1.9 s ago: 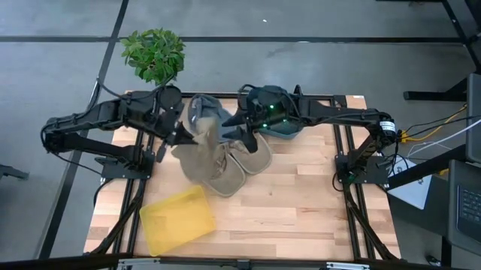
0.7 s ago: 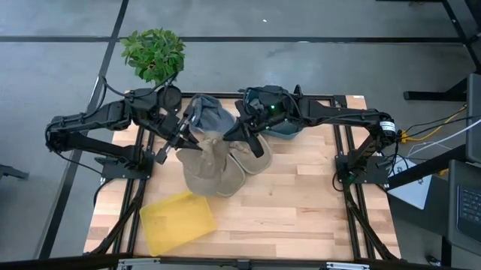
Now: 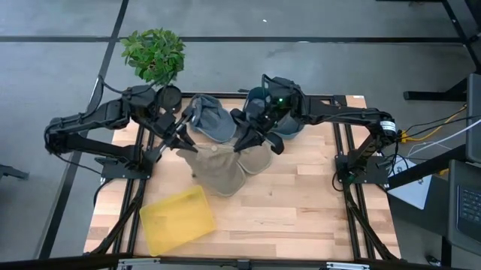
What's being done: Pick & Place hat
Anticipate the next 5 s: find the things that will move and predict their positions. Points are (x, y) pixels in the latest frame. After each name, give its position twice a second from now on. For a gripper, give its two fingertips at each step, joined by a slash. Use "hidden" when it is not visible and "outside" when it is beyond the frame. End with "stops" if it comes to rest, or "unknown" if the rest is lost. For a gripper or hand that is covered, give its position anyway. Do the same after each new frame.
tan baseball cap: (210, 166) (206, 165) (204, 165) (204, 148) (204, 131) (207, 129) (210, 126) (201, 143) (194, 163) (204, 162) (208, 163)
robot's left gripper: (198, 150)/(198, 150) (199, 143)/(199, 144) (199, 145)/(199, 145) (203, 130)/(203, 131) (203, 118)/(203, 118) (210, 111)/(210, 111) (211, 111)/(211, 111) (200, 123)/(200, 123) (196, 144)/(196, 144) (206, 148)/(206, 148) (210, 146)/(210, 146)
robot's right gripper: (235, 152)/(235, 152) (235, 156)/(235, 156) (232, 151)/(229, 148) (229, 134)/(228, 128) (224, 114)/(228, 107) (220, 121)/(223, 113) (214, 115)/(217, 107) (215, 120)/(216, 112) (216, 133)/(214, 125) (222, 142)/(217, 134) (225, 146)/(220, 139)

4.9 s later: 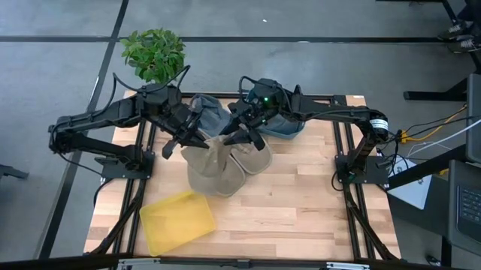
tan baseball cap: (206, 164) (215, 161) (224, 159) (228, 145) (224, 120) (222, 110) (225, 106) (226, 104) (216, 114) (202, 136) (190, 173)
robot's left gripper: (209, 146)/(209, 146) (211, 145)/(211, 146) (210, 143)/(208, 146) (209, 120)/(209, 127) (209, 103)/(214, 115) (210, 94)/(219, 107) (221, 92)/(228, 106) (225, 95)/(226, 98) (220, 103)/(220, 103) (202, 129)/(202, 130) (190, 162)/(190, 163)
robot's right gripper: (224, 145)/(219, 137) (233, 153)/(232, 153) (247, 156)/(247, 156) (228, 128)/(228, 128) (223, 103)/(223, 103) (222, 99)/(222, 99) (221, 97)/(221, 97) (221, 97)/(221, 97) (224, 102)/(224, 102) (230, 100)/(229, 99) (234, 113)/(234, 112)

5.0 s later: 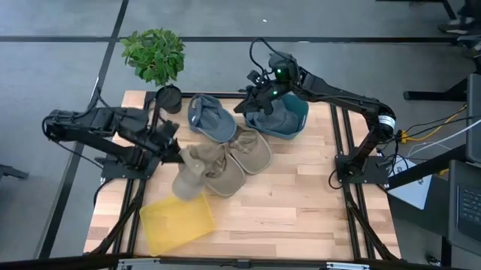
tan baseball cap: (190, 173) (185, 204) (183, 208) (181, 210) (182, 211) (183, 212) (183, 213) (183, 214) (183, 215) (186, 215) (196, 211)
tan baseball cap: (219, 170) (219, 170) (219, 170) (219, 170) (219, 170) (219, 170) (219, 170) (219, 170) (219, 170) (222, 169) (230, 167)
yellow plastic tray: (177, 221) (177, 221) (177, 221) (177, 221) (177, 221) (177, 221) (177, 221) (177, 221) (177, 221) (181, 218) (192, 213)
robot's left gripper: (190, 162)/(190, 163) (188, 197)/(188, 198) (187, 210)/(187, 210) (189, 213)/(189, 215) (192, 211)/(191, 220) (189, 204)/(190, 218) (182, 188)/(184, 200) (181, 199)/(181, 199) (196, 192)/(196, 192) (209, 191)/(209, 191) (234, 178)/(234, 178)
robot's right gripper: (234, 113)/(234, 112) (237, 132)/(237, 131) (237, 138)/(237, 137) (236, 137)/(236, 135) (236, 137)/(236, 135) (239, 139)/(239, 138) (255, 149)/(255, 147) (271, 146)/(271, 143) (285, 135)/(285, 132) (293, 127)/(293, 124) (291, 124)/(291, 121)

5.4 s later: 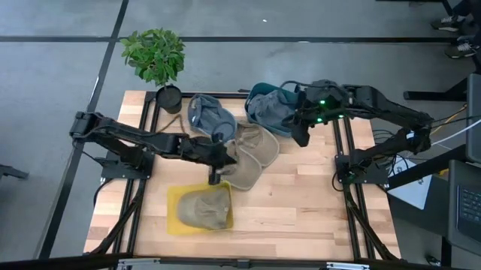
tan baseball cap: (235, 166) (235, 166) (235, 166) (235, 166) (235, 166) (235, 166) (235, 166) (235, 166) (235, 168) (233, 156) (226, 127)
robot's left gripper: (237, 162)/(237, 163) (228, 140)/(228, 140) (226, 124)/(226, 124) (223, 116)/(223, 116) (222, 114)/(222, 114) (217, 118)/(217, 118) (219, 130)/(219, 130) (220, 138)/(221, 142) (220, 138)/(221, 144) (219, 134)/(220, 140) (200, 118)/(201, 124)
robot's right gripper: (282, 125)/(283, 122) (270, 134)/(271, 131) (266, 130)/(268, 128) (259, 138)/(261, 136) (248, 133)/(253, 130) (248, 134)/(256, 127) (248, 154)/(253, 145) (246, 161)/(249, 152) (247, 157)/(247, 157) (246, 148)/(247, 147) (246, 115)/(246, 114)

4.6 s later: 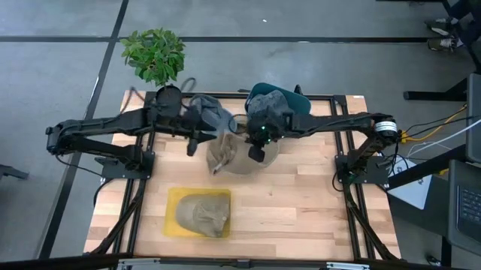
tan baseball cap: (232, 153) (225, 120) (221, 116) (218, 118) (215, 121) (213, 126) (209, 124) (198, 112) (212, 129) (216, 121) (216, 121)
robot's left gripper: (216, 131)/(217, 137) (198, 117)/(198, 124) (188, 102)/(192, 108) (195, 100)/(202, 111) (200, 98)/(203, 103) (202, 101)/(202, 101) (202, 101)/(202, 101) (204, 101)/(204, 101) (207, 110)/(207, 110) (211, 101)/(212, 101) (217, 105)/(217, 105)
robot's right gripper: (246, 142)/(246, 141) (245, 110)/(245, 109) (243, 104)/(243, 103) (239, 106)/(239, 105) (237, 109)/(237, 107) (236, 120)/(236, 119) (238, 125)/(238, 124) (239, 125)/(239, 120) (231, 118)/(232, 109) (229, 122)/(230, 111) (226, 120)/(230, 106)

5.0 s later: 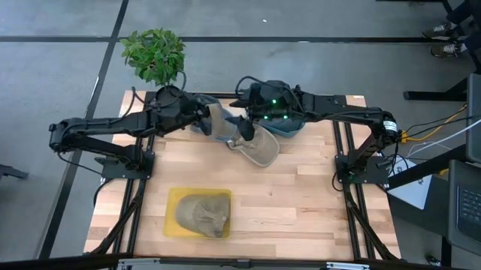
tan baseball cap: (216, 121) (224, 117) (226, 115) (228, 114) (229, 119) (229, 124) (229, 128) stops
robot's left gripper: (217, 105)/(217, 105) (223, 98)/(223, 99) (227, 97)/(228, 97) (226, 100)/(227, 100) (225, 111)/(226, 118) (205, 107)/(205, 117) (207, 119)/(205, 129) (212, 111)/(211, 123) (217, 120)/(213, 133) (222, 118)/(218, 131) (222, 114)/(218, 127)
robot's right gripper: (226, 120)/(230, 106) (223, 117)/(231, 104) (222, 112)/(231, 100) (231, 100)/(236, 95) (234, 104)/(234, 104) (237, 102)/(237, 102) (230, 103)/(230, 102) (230, 106)/(229, 106) stops

